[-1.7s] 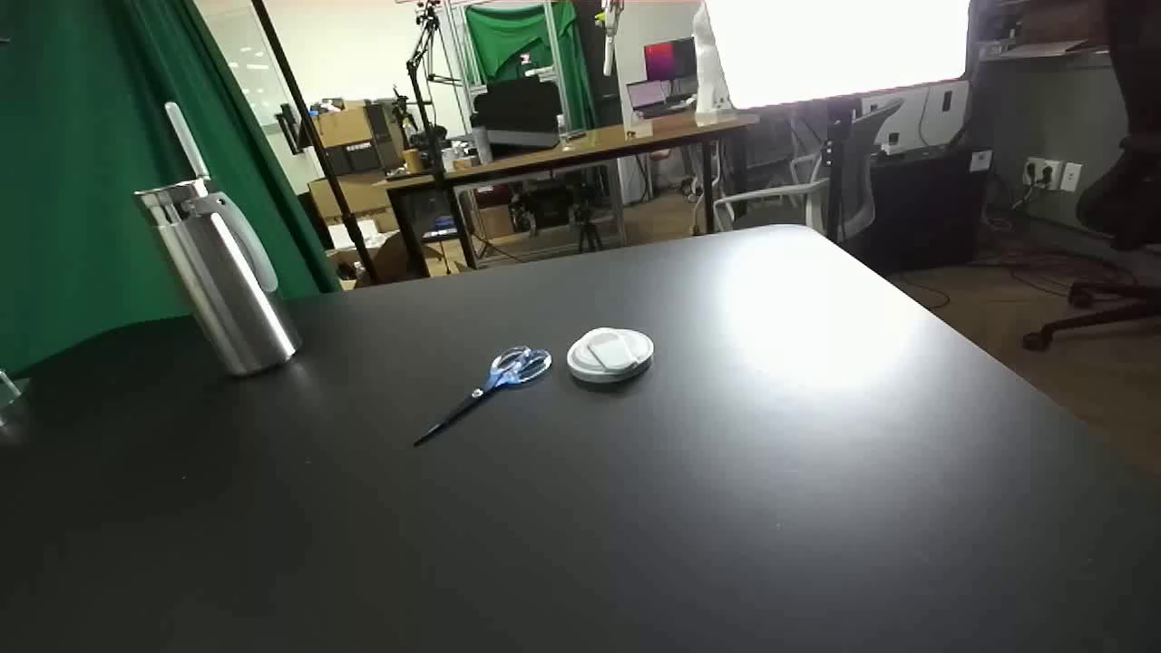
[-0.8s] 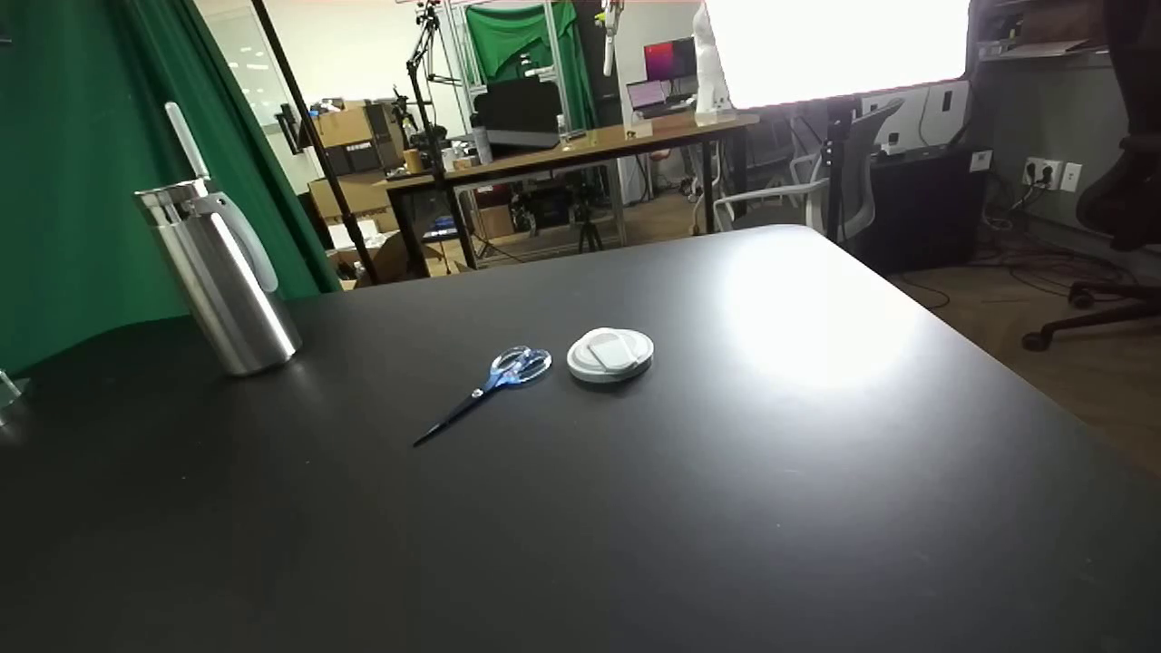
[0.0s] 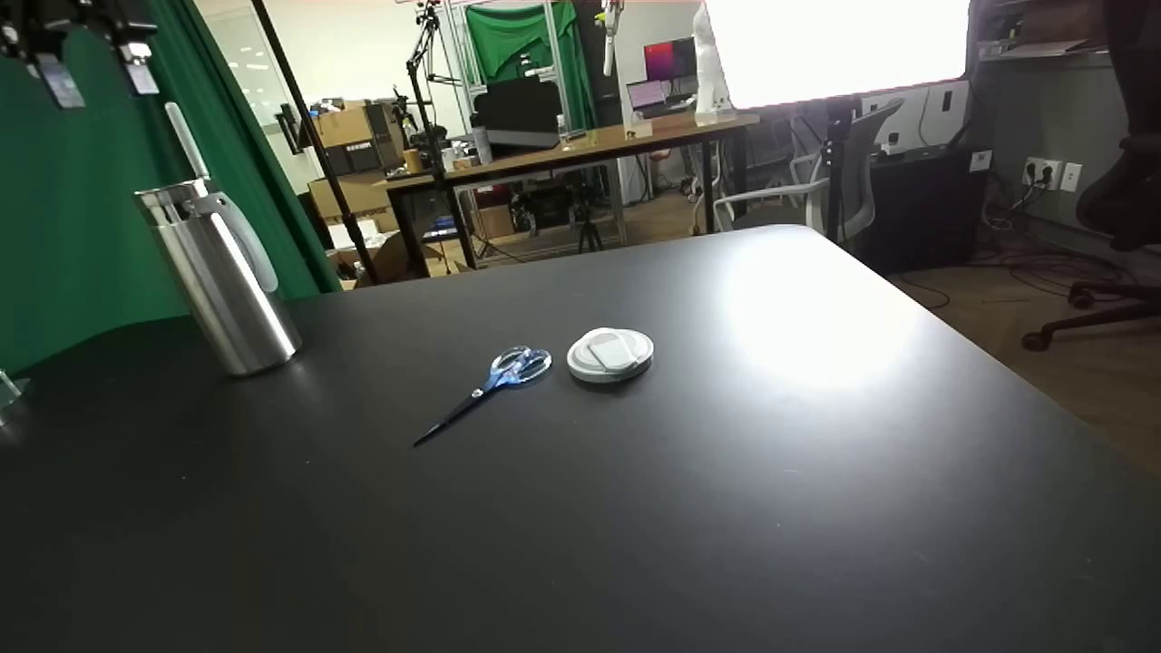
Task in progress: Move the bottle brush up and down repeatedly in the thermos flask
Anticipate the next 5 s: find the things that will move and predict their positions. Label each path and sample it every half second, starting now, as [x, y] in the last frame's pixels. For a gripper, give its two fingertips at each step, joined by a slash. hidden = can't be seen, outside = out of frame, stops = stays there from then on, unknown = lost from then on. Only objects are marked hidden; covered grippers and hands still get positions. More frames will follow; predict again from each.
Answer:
white-handled bottle brush: [214, 227] [214, 227] [213, 225] [209, 215] [204, 205] [184, 181] [148, 132] [125, 97] [142, 125] [171, 182] [164, 181]
robot gripper: [73, 105]/[149, 93] [117, 121]/[172, 112] [156, 131]/[191, 126] [154, 107]/[184, 103] [152, 83]/[176, 79] [128, 44]/[151, 41] outside outside [85, 11]/[107, 5] [105, 49]/[126, 43] outside

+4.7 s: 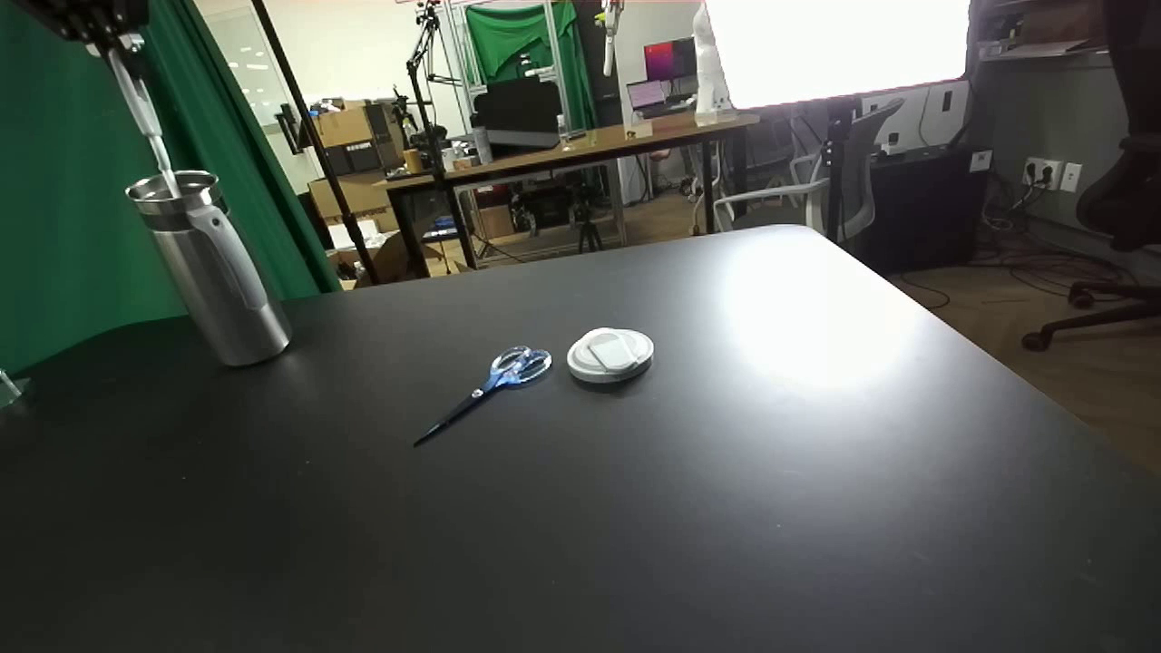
white-handled bottle brush: [178, 203] [152, 162] [126, 121] [118, 112] [147, 167] [151, 191] [155, 215] [156, 217] [146, 176] [139, 164] [142, 184]
robot gripper: [120, 78]/[142, 73] outside outside outside [53, 24]/[74, 16] [62, 54]/[84, 47] [72, 85]/[93, 78] [75, 90]/[97, 82] [61, 42]/[83, 33] [60, 36]/[82, 27] [78, 72]/[100, 64]

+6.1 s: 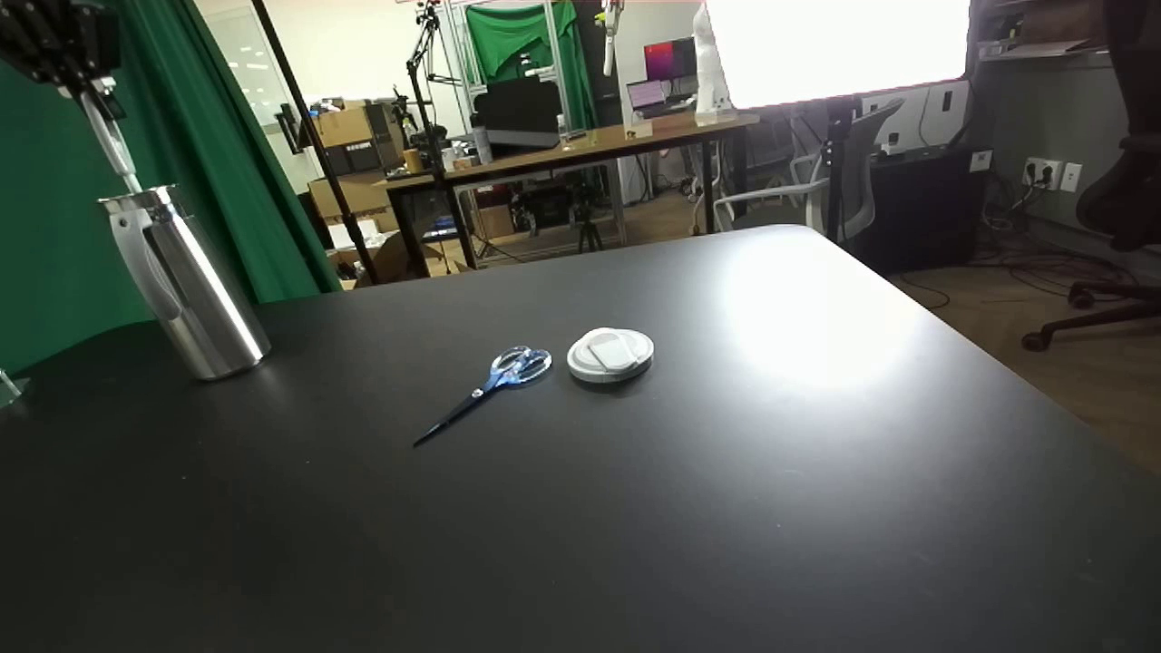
white-handled bottle brush: [156, 230] [132, 170] [132, 170] [142, 204] [152, 238] [142, 211] [119, 152] [99, 117] [124, 182] [144, 214] [163, 247]
robot gripper: [100, 123]/[122, 116] [63, 46]/[85, 37] [53, 25]/[74, 18] [74, 75]/[96, 68] [96, 125]/[118, 117] [78, 84]/[100, 77] [44, 7]/[65, 0] outside [46, 41]/[69, 32] [63, 88]/[99, 77] [80, 134]/[129, 123]

